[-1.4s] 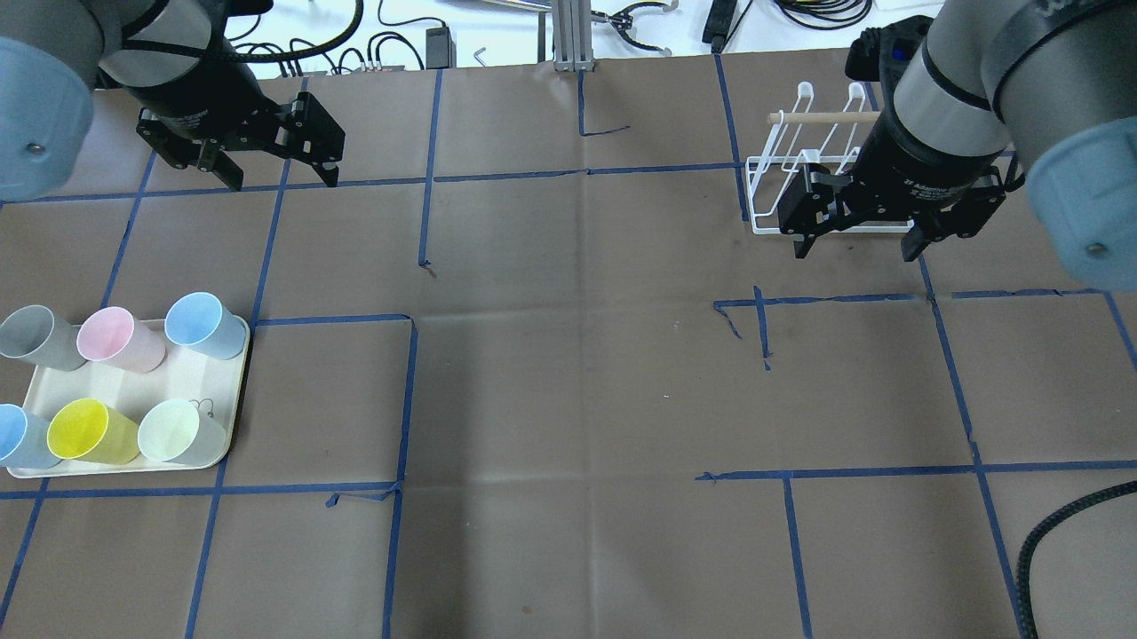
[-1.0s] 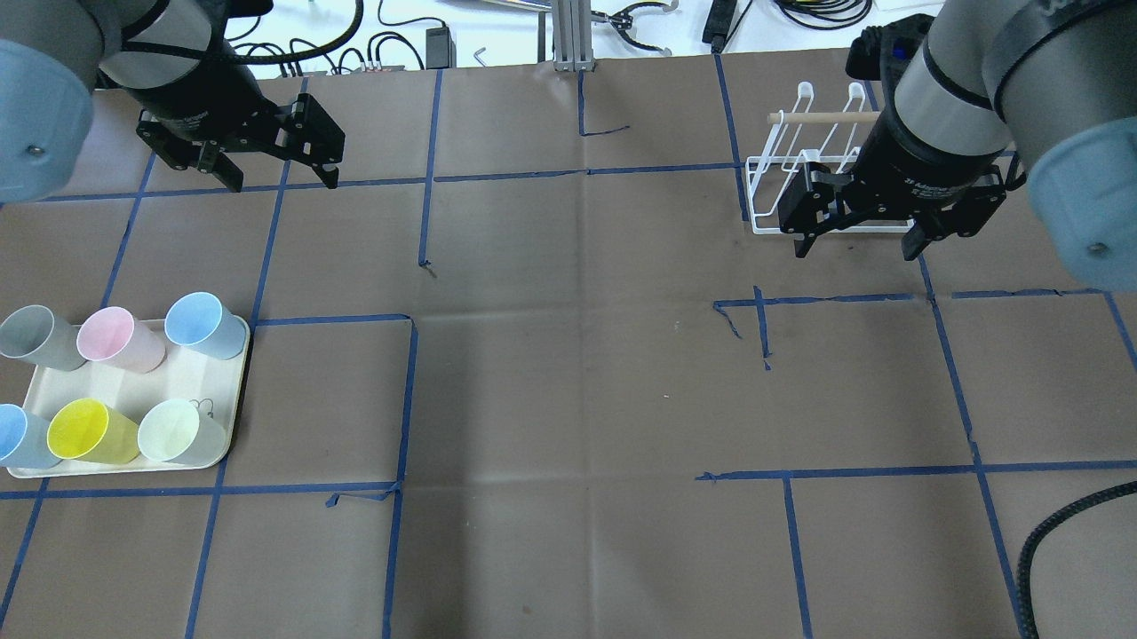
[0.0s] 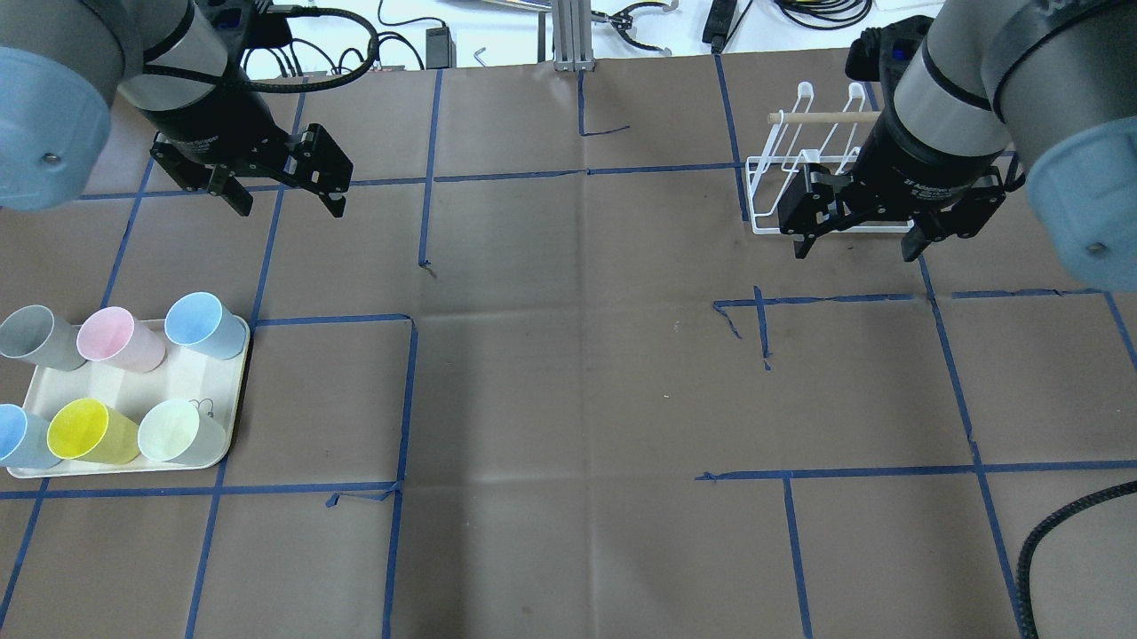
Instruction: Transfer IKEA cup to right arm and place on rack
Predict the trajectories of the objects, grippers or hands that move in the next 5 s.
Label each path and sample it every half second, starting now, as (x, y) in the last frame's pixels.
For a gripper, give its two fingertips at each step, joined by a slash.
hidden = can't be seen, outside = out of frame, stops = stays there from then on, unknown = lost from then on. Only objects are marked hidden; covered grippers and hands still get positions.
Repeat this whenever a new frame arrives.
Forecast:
light blue cup: (206, 327) (206, 327) (206, 327) (206, 327) (206, 327) (206, 327) (205, 327) (203, 327) (201, 328) (192, 319) (174, 294)
robot's left gripper: (252, 209)/(337, 209) (250, 208)/(335, 210) (213, 207)/(298, 205) (102, 215)/(186, 211) (109, 237)/(187, 234) (124, 263)/(193, 261) (154, 293)/(218, 290) (180, 320)/(243, 316) (184, 318)/(240, 316) (200, 320)/(215, 320) (202, 306)/(203, 306)
robot's right gripper: (801, 251)/(899, 254) (801, 250)/(899, 253) (801, 249)/(899, 253) (801, 250)/(899, 253) (801, 251)/(899, 255) (801, 255)/(899, 258) (800, 255)/(898, 259) (797, 256)/(894, 262) (782, 243)/(877, 251) (729, 211)/(810, 238) (687, 164)/(750, 217)

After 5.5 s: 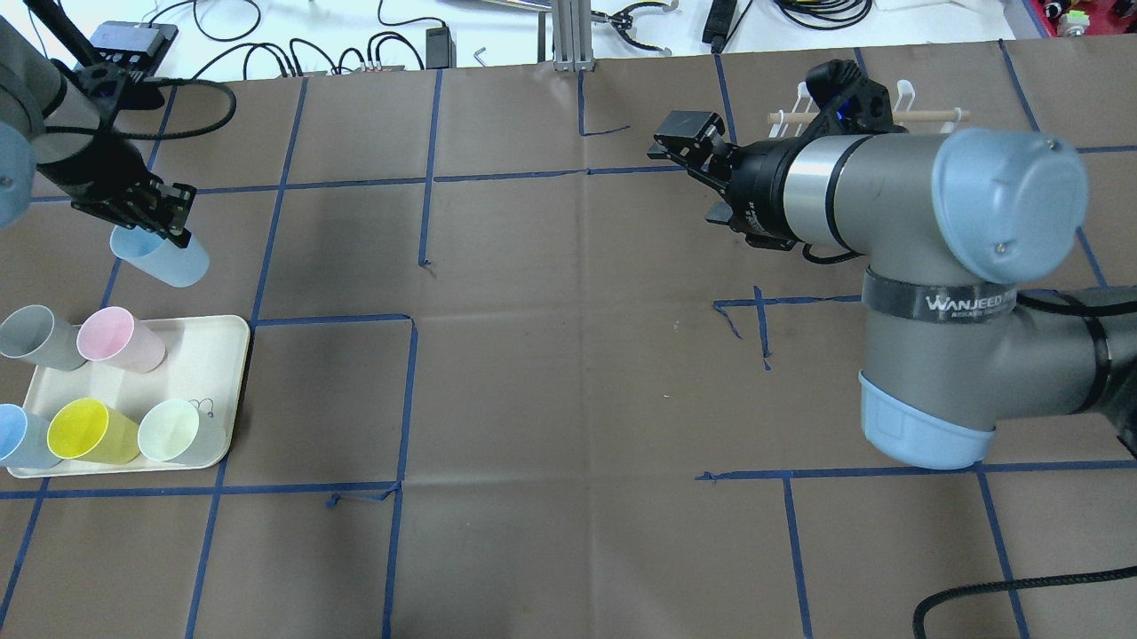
light blue cup: (160, 254) (252, 190) (347, 122) (438, 76) (483, 130) (525, 183) (535, 195) stops
robot's left gripper: (182, 240)/(184, 240) (257, 173)/(259, 173) (361, 109)/(363, 109) (445, 73)/(446, 73) (490, 140)/(491, 141) (530, 207)/(531, 207) (546, 221)/(547, 222) stops
robot's right gripper: (656, 150)/(708, 210) (649, 147)/(691, 210) (653, 148)/(674, 222) (647, 171)/(663, 246) (645, 174)/(659, 249) (610, 178)/(617, 257) (580, 175)/(591, 253) (573, 162)/(584, 242) (553, 173)/(563, 253) (548, 162)/(558, 243) (546, 153)/(555, 235)

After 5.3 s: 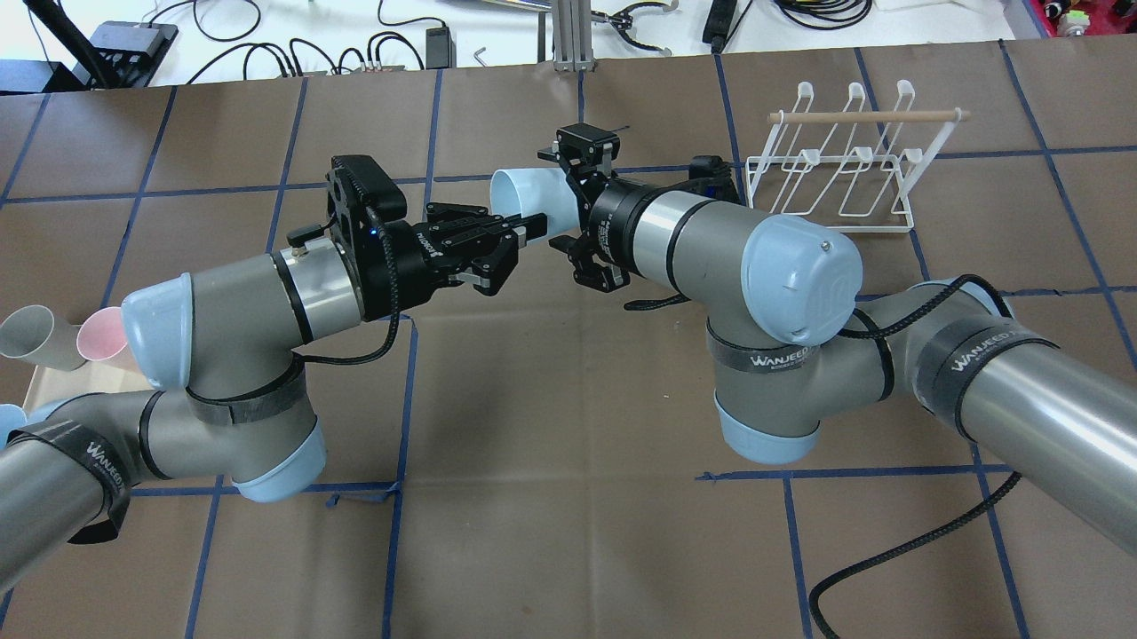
light blue cup: (538, 201) (538, 201) (537, 201) (541, 194) (574, 150) (649, 112) (743, 75) (792, 49) (825, 30) (828, 40) (830, 56)
robot's left gripper: (545, 220)/(546, 221) (545, 220)/(546, 221) (540, 211)/(545, 215) (505, 196)/(548, 228) (435, 174)/(486, 198) (352, 156)/(409, 155) (318, 171)/(384, 160) (292, 223)/(367, 210) (259, 265)/(343, 252) (236, 289)/(327, 275) (184, 317)/(276, 309)
robot's right gripper: (546, 156)/(556, 236) (546, 163)/(554, 233) (543, 167)/(550, 225) (543, 164)/(550, 222) (565, 125)/(571, 184) (646, 62)/(667, 113) (741, 38)/(783, 65) outside/(830, 4) outside (813, 18)/(861, 22) (809, 36)/(857, 39)

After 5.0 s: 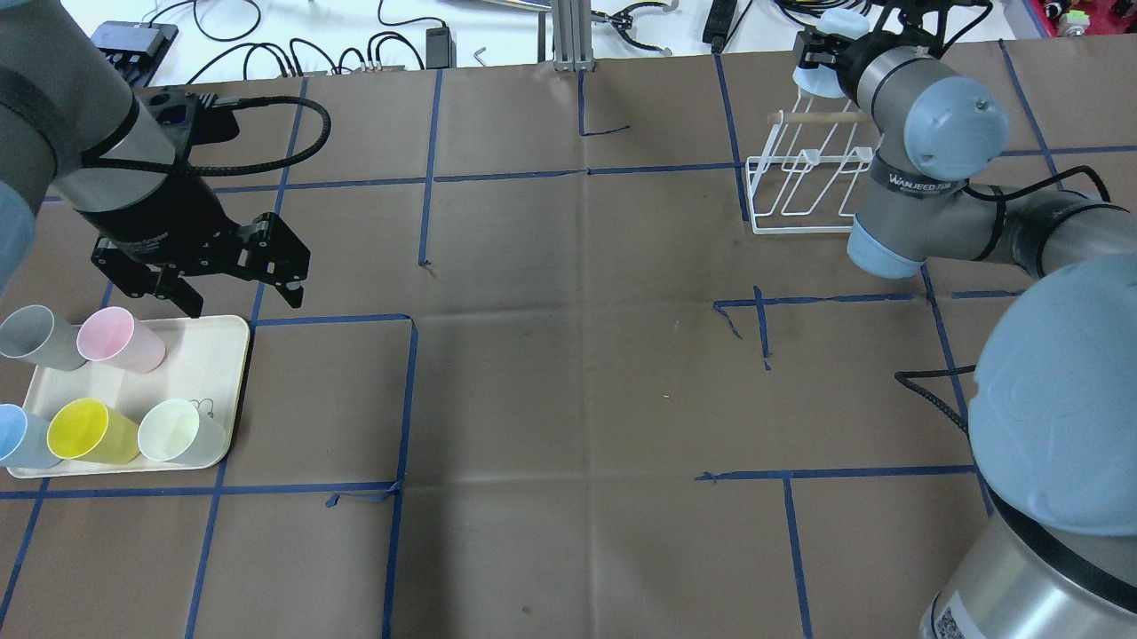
light blue cup: (830, 57) (810, 85) (796, 113) stops
pale white cup: (183, 433) (183, 433) (183, 433) (183, 433) (183, 433) (183, 433) (181, 433) (175, 428) (168, 378) (160, 289) (152, 200)
robot's left gripper: (176, 320)/(268, 312) (90, 357)/(175, 353) (116, 374)/(192, 373) (161, 393)/(230, 393) (174, 418)/(241, 417) (162, 433)/(229, 430) (175, 431)/(221, 429) (193, 420)/(195, 420) (137, 367)/(140, 367) (81, 285)/(83, 285) (161, 155)/(163, 155)
robot's right gripper: (808, 37)/(856, 41) (797, 54)/(844, 57) (784, 54)/(847, 58) (771, 34)/(838, 38) outside outside/(728, 7) (576, 36)/(645, 86) (591, 77)/(635, 151) (594, 86)/(616, 165) (607, 96)/(621, 174) (669, 131)/(675, 209)

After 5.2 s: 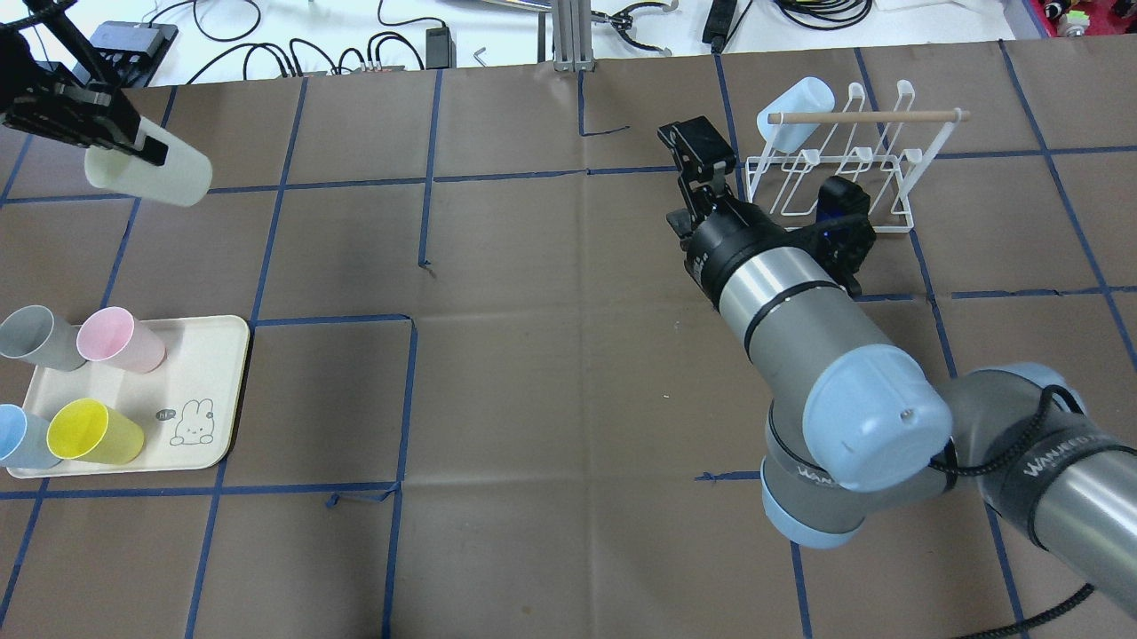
pale white cup: (149, 167) (295, 113) (398, 124) (456, 186) (491, 232) (500, 235) (509, 238) stops
robot's left gripper: (203, 122)/(205, 122) (314, 97)/(315, 97) (400, 136)/(401, 137) (460, 225)/(461, 227) (489, 259)/(490, 260) (511, 269)/(512, 271) stops
robot's right gripper: (691, 154)/(693, 230) (703, 173)/(700, 247) (675, 184)/(668, 260) (667, 195)/(659, 272) (630, 217)/(626, 295) (590, 221)/(587, 303) (563, 209)/(562, 292) (544, 193)/(544, 276) (530, 196)/(532, 278) (523, 201)/(525, 280) (518, 208)/(521, 268)

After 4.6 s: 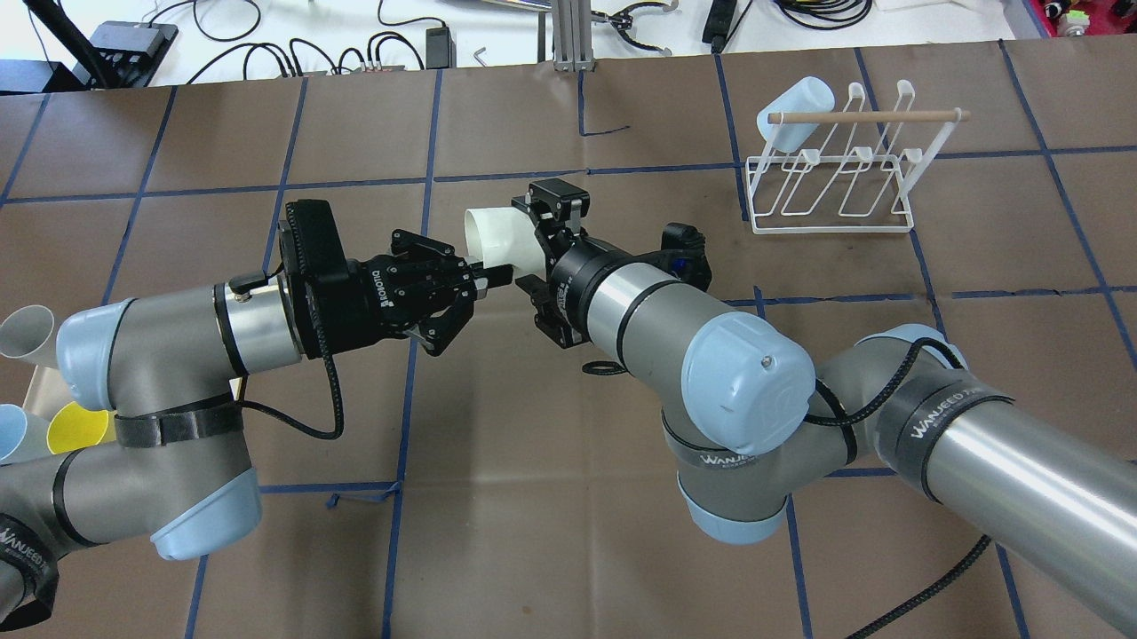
pale white cup: (513, 241) (515, 245) (517, 243) (523, 232) (569, 152) (656, 72) (791, 51) (891, 28) (909, 36) (911, 52) (906, 69)
robot's left gripper: (513, 268)/(513, 270) (512, 267)/(513, 269) (499, 248)/(518, 285) (448, 217)/(483, 272) (344, 182)/(392, 211) (281, 186)/(339, 185) (249, 232)/(317, 221) (200, 262)/(280, 248) (172, 280)/(266, 270) stops
robot's right gripper: (522, 202)/(524, 278) (518, 208)/(521, 268) (519, 206)/(521, 265) (522, 199)/(524, 259) (583, 100)/(583, 161) (678, 18)/(692, 74) (794, 3)/(825, 43) outside/(935, 2) outside (906, 11)/(957, 16) (896, 42)/(946, 48)

